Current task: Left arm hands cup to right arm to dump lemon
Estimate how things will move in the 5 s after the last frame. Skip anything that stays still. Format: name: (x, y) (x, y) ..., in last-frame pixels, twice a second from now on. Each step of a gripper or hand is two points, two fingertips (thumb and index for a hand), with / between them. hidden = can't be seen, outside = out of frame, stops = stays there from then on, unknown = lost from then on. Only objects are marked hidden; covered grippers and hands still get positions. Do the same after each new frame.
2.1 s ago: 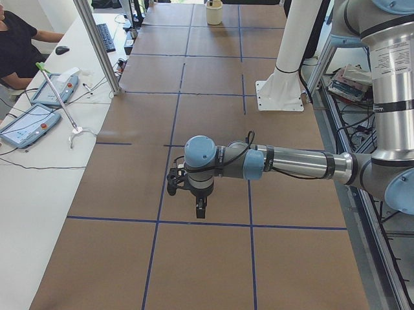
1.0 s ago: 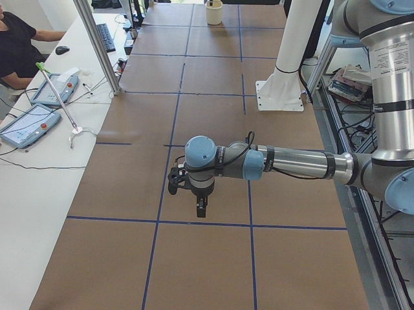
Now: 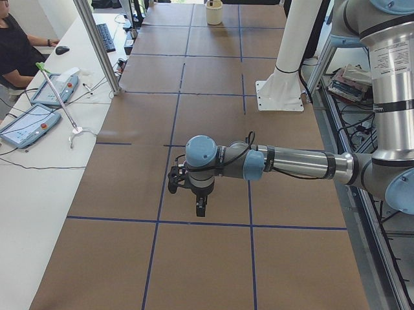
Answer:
white cup: hidden hidden hidden hidden (192, 171) (191, 168) (185, 153) (178, 138) (177, 119) (184, 95) (190, 76)
robot's left gripper: (201, 212)/(203, 190) (199, 210)/(202, 188) (196, 200)/(200, 179) (191, 185)/(193, 167) (195, 183)/(197, 166) (193, 185)/(195, 168) (192, 179)/(192, 175) (181, 156)/(181, 156) (181, 119)/(181, 118) (189, 90)/(189, 89) (193, 75)/(193, 75)
robot's right gripper: (212, 8)/(211, 3) (211, 8)/(211, 3) (211, 8)/(210, 3) (211, 8)/(210, 3) (211, 8)/(210, 3) (211, 8)/(210, 3) (210, 8)/(209, 4) (203, 17)/(202, 13) (199, 27)/(196, 23) (200, 38)/(195, 32) (206, 47)/(199, 41)

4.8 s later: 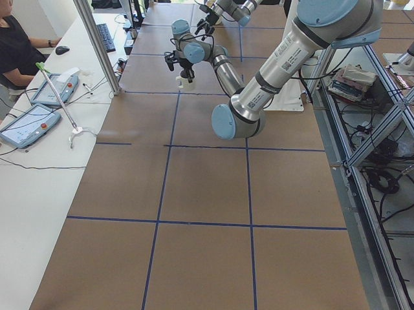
white cup: (187, 82) (193, 71) (199, 64) (202, 62) (205, 61) (206, 59) (206, 57) hidden hidden hidden hidden
robot's left gripper: (191, 81)/(191, 81) (196, 69)/(196, 69) (203, 62)/(203, 62) (208, 61)/(208, 61) (210, 60)/(210, 60) (211, 57)/(211, 57) (212, 57)/(211, 55) (208, 53)/(203, 44) (205, 58)/(199, 47) (203, 60)/(197, 50) (202, 61)/(196, 51)
robot's right gripper: (203, 42)/(196, 37) (210, 54)/(202, 48) (213, 61)/(205, 54) (213, 63)/(205, 56) (212, 63)/(204, 56) (212, 63)/(204, 56) (210, 63)/(203, 56) (209, 62)/(203, 54) (207, 49)/(203, 42) (206, 33)/(203, 29) (210, 20)/(208, 21)

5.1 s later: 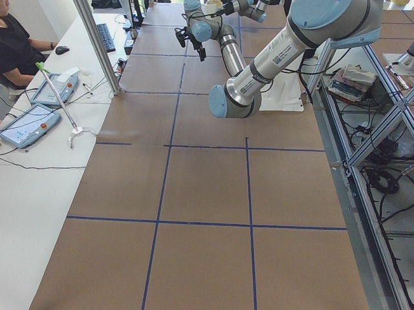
robot's right gripper: (210, 19)/(209, 19) (212, 10)/(212, 14) (210, 3)/(211, 11) outside/(212, 7) outside/(213, 4) outside/(213, 3) outside/(214, 1) outside outside outside/(211, 8) (201, 6)/(203, 18)

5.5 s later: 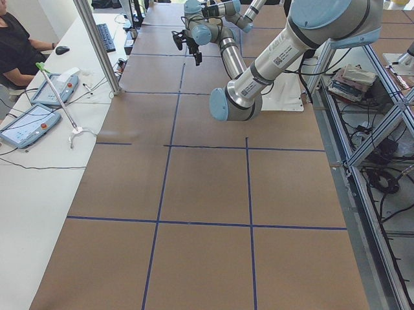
human hand on the left: outside outside outside outside outside outside outside outside outside (41, 64)/(44, 68) (56, 51)/(61, 55)
human hand on the right: (58, 43)/(61, 46) (62, 37)/(65, 40) (65, 33)/(69, 36) outside outside outside outside outside outside outside outside
robot's left gripper: (197, 66)/(191, 55) (196, 66)/(190, 55) (193, 66)/(188, 55) (193, 65)/(188, 53) (196, 66)/(191, 55) (200, 69)/(195, 59) (200, 69)/(196, 61) (200, 69)/(197, 62) (199, 68)/(197, 64) (199, 66)/(198, 65) (196, 61)/(196, 61)
robot's right gripper: (192, 11)/(194, 23) (187, 31)/(188, 34) (189, 53)/(187, 50) (193, 69)/(192, 61) (196, 74)/(194, 65) (197, 74)/(195, 65) (197, 73)/(195, 64) (197, 71)/(195, 63) (197, 71)/(195, 63) (198, 73)/(196, 63) (200, 76)/(197, 65)

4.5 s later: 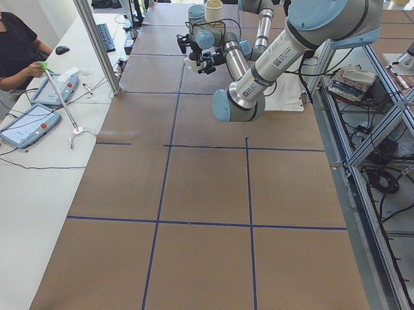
white cup: (195, 64) (191, 59) (190, 73) (191, 107) (194, 149) (198, 169) (201, 177) stops
black computer mouse: (62, 50) (62, 50) (75, 55) (86, 59) stops
human hand on the left: (41, 64)/(44, 68) (56, 52)/(61, 55) (74, 51)/(79, 55) (72, 55)/(77, 59) (45, 54)/(49, 59) (41, 58)/(44, 63) (41, 61)/(45, 67) (41, 63)/(46, 68) stops
robot's left gripper: (199, 66)/(198, 65) (196, 62)/(196, 61) (192, 72)/(191, 71) (192, 111)/(192, 110) (193, 153)/(193, 152) (198, 177)/(198, 176) (200, 183)/(200, 180) (196, 183)/(196, 172) (183, 183)/(185, 164) (179, 193)/(185, 172) (184, 202)/(188, 180)
robot's right gripper: (198, 73)/(196, 63) (200, 76)/(197, 65) (192, 72)/(190, 62) (180, 61)/(178, 52) (176, 38)/(174, 32) (179, 27)/(176, 23) (180, 26)/(177, 22) (180, 23)/(178, 19) (187, 11)/(185, 7) (201, 6)/(199, 1) (205, 7)/(203, 2)

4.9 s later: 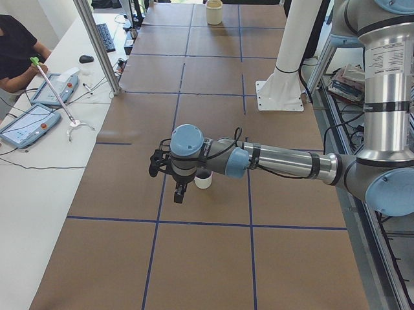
robot's left gripper: (182, 200)/(187, 178) (189, 206)/(192, 183) (192, 213)/(197, 190) (195, 218)/(200, 195) (195, 218)/(200, 195) (196, 218)/(200, 195) (198, 219)/(203, 196) (198, 218)/(203, 195) (204, 221)/(208, 198) stops
robot's right gripper: (205, 6)/(203, 2) (208, 6)/(206, 2) (209, 5)/(208, 1) (211, 4)/(211, 0) (216, 5)/(215, 0) (221, 4)/outside stops

